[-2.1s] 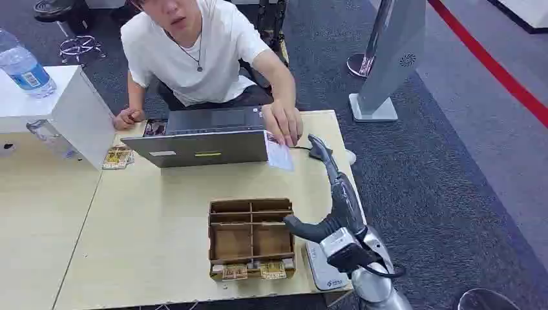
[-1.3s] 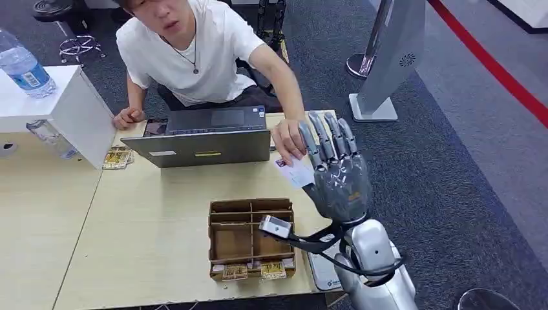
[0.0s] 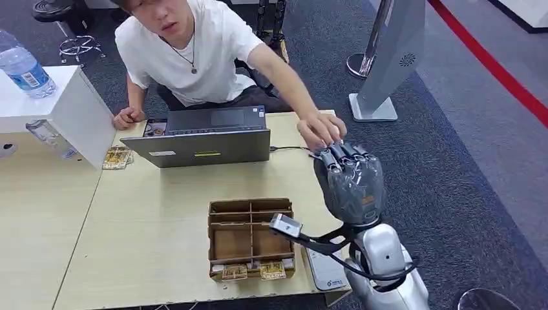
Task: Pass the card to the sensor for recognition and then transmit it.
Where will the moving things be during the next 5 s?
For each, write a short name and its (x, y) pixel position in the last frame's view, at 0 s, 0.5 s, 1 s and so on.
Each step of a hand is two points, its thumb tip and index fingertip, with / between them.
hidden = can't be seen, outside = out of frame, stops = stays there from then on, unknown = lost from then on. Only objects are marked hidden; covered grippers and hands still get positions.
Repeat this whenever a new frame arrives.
white ID card: (323, 158) (309, 171) (326, 192) (330, 212) (330, 231) (330, 247) (334, 253) (337, 245) (336, 240) (337, 223) (330, 204)
five-fingered robot hand: (318, 161)/(322, 154) (308, 175)/(309, 167) (327, 194)/(330, 188) (333, 214)/(337, 207) (336, 233)/(340, 225) (336, 246)/(341, 238) (340, 252)/(344, 243) (343, 248)/(345, 237) (340, 241)/(342, 232) (339, 226)/(342, 218) (330, 208)/(332, 200)
human hand on the left: (141, 116)/(134, 122) (140, 98)/(128, 102) (175, 97)/(180, 100) (212, 91)/(219, 95) (242, 85)/(248, 91) (240, 86)/(246, 95) (237, 89)/(243, 97) (241, 88)/(247, 95) (244, 85)/(250, 93) (242, 87)/(247, 95) (241, 88)/(246, 96)
human hand on the right: (316, 149)/(329, 145) (260, 78)/(266, 86) (184, 87)/(181, 103) (179, 90)/(178, 105) (188, 91)/(190, 103) (179, 90)/(183, 101) (172, 93)/(176, 103) (182, 95)/(186, 106) (195, 90)/(199, 101) (200, 79)/(203, 92) (218, 93)/(224, 101)

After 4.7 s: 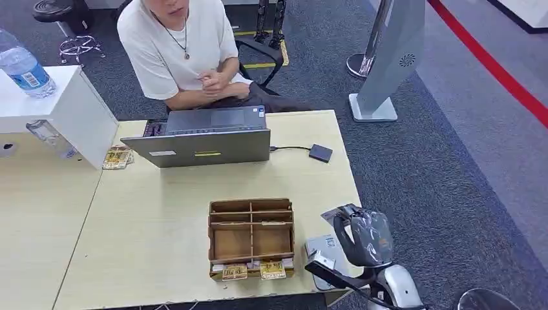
white ID card: (337, 216) (326, 197) (314, 178) (302, 159) (308, 125) (230, 94) (194, 109) (193, 110) (193, 110) (191, 113) (190, 116)
five-fingered robot hand: (337, 219)/(340, 212) (325, 200)/(327, 192) (313, 181)/(314, 173) (301, 162)/(301, 153) (280, 176)/(289, 123) (275, 184)/(301, 128) (313, 203)/(338, 146) (306, 230)/(336, 170) (278, 248)/(292, 189) (277, 245)/(282, 191) (276, 241)/(272, 193)
human hand on the right: (201, 76)/(204, 88) (229, 104)/(237, 109) (257, 132)/(270, 129) (284, 160)/(303, 150) (300, 123)/(315, 130) (227, 93)/(239, 101) (193, 104)/(203, 108) (190, 105)/(200, 109) (188, 105)/(200, 109) (187, 106)/(198, 113) (186, 107)/(197, 117)

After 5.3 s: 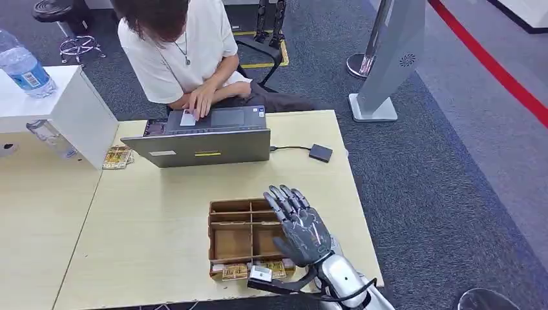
yellow printed card: hidden hidden hidden hidden hidden hidden (273, 205) (273, 183) (274, 160) (273, 126) (223, 109)
five-fingered robot hand: (276, 239)/(265, 194) (276, 233)/(268, 200) (277, 228)/(275, 215) (277, 231)/(272, 205) (278, 228)/(273, 207) (279, 225)/(274, 210) (279, 214)/(276, 203) (280, 193)/(278, 181) (281, 172)/(280, 159) (272, 172)/(280, 134) (270, 180)/(292, 125)
human hand on the right: (186, 107)/(196, 119) (185, 108)/(193, 122) (183, 107)/(193, 117) (186, 107)/(196, 114) (196, 99)/(204, 106) (206, 91)/(213, 99) (219, 98)/(227, 103) (236, 126)/(251, 124) (253, 155)/(276, 145) (260, 125)/(278, 120) (218, 106)/(231, 109)

